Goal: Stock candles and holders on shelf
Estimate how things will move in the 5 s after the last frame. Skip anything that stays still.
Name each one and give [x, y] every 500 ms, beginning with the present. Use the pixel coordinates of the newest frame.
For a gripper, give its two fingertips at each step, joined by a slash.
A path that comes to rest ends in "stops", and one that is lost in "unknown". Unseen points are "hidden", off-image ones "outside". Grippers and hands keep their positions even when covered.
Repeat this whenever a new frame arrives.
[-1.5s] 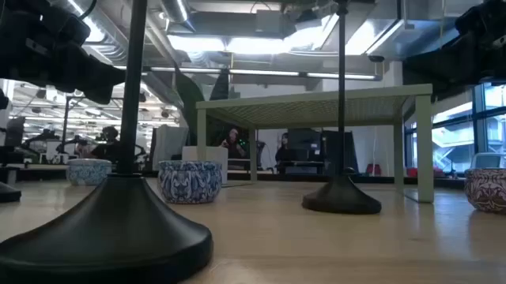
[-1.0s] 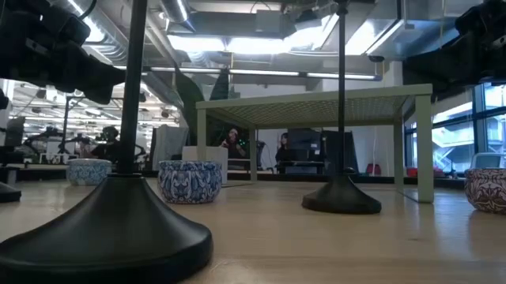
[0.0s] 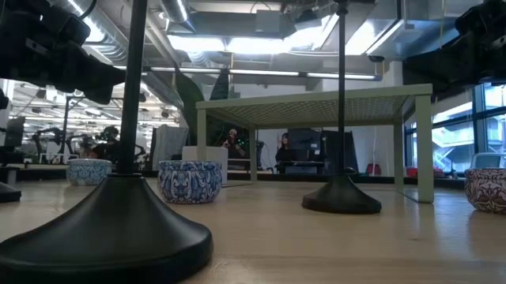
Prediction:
robot's left gripper: [127, 78]/[127, 78] [127, 78]/[127, 78] [127, 78]/[127, 78] [127, 78]/[127, 78] [127, 78]/[127, 78] [131, 77]/[131, 77] [134, 64]/[134, 64] [140, 42]/[136, 37] stops
robot's right gripper: [404, 63]/[401, 65] [404, 63]/[401, 65] [404, 63]/[401, 65] [404, 63]/[401, 65] [404, 55]/[401, 59] [403, 35]/[400, 40] [415, 0]/[412, 5] outside outside outside outside

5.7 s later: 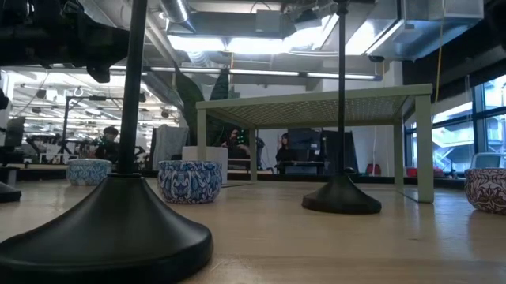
black candlestick holder: hidden hidden [478, 33] [426, 40] [387, 46] [385, 48] stops
robot's left gripper: [141, 46]/[137, 39] [141, 46]/[137, 39] [141, 46]/[138, 39] [141, 48]/[138, 40] [141, 45]/[137, 37] outside outside outside outside outside outside
robot's right gripper: outside outside outside outside outside [377, 23]/[379, 24] [370, 27]/[372, 28] [363, 29]/[366, 32] [361, 24]/[367, 30] [366, 13]/[374, 24] [376, 5]/[379, 19]

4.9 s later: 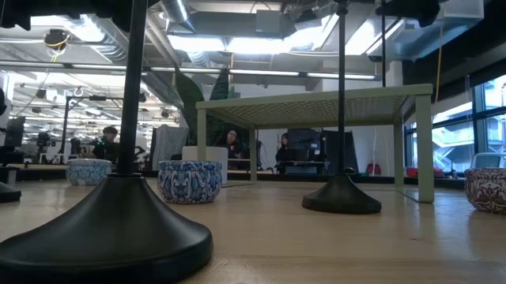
black candlestick holder: [383, 50] [382, 50] [382, 50] [379, 50] [377, 50] stops
robot's right gripper: outside/[376, 14] [376, 16]/[383, 26] [369, 35]/[373, 38] [368, 32]/[370, 33] [369, 33]/[371, 34] [365, 41]/[366, 42] [360, 37]/[362, 38] [362, 41]/[364, 42] [360, 40]/[361, 41] [361, 42]/[365, 45] [365, 32]/[373, 39]

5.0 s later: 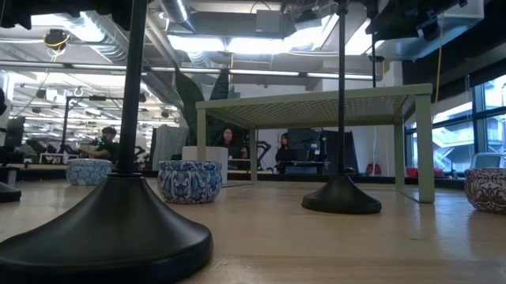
black candlestick holder: [342, 109] [342, 109] [342, 109] [342, 109] [342, 109] [342, 109] [325, 75] [300, 22] [319, 41] [319, 48] [318, 52]
robot's right gripper: [365, 32]/[373, 39] [375, 7]/[377, 23] outside [380, 25]/[362, 48] [342, 38]/[332, 59] [324, 38]/[322, 46] outside outside outside [303, 16]/[306, 17] [305, 24]/[308, 25]

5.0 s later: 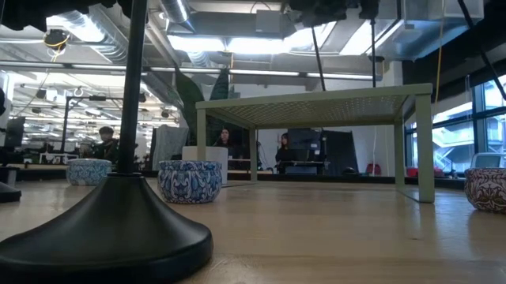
black candlestick holder: [318, 52] [315, 53] [315, 53] [319, 53] [323, 53] [326, 54] [327, 54] [332, 54] stops
robot's right gripper: [305, 24]/[308, 25] [301, 31]/[304, 31] [293, 32]/[296, 32] [293, 31]/[296, 31] [287, 31]/[297, 32] [297, 21]/[312, 17] outside outside outside outside outside

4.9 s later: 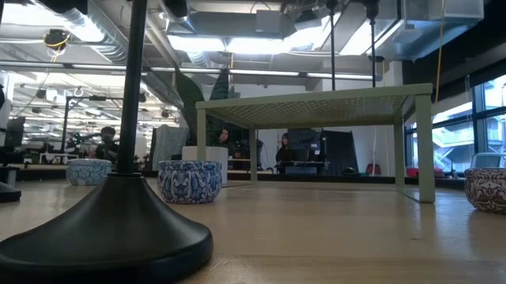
robot's right gripper: outside [337, 3]/[342, 17] [320, 48]/[334, 52] [315, 62]/[330, 65] [317, 67]/[328, 71] [327, 72]/[341, 74] [319, 71]/[329, 73] [322, 72]/[325, 72] [322, 63]/[325, 63] [319, 73]/[321, 73] [317, 76]/[320, 76]

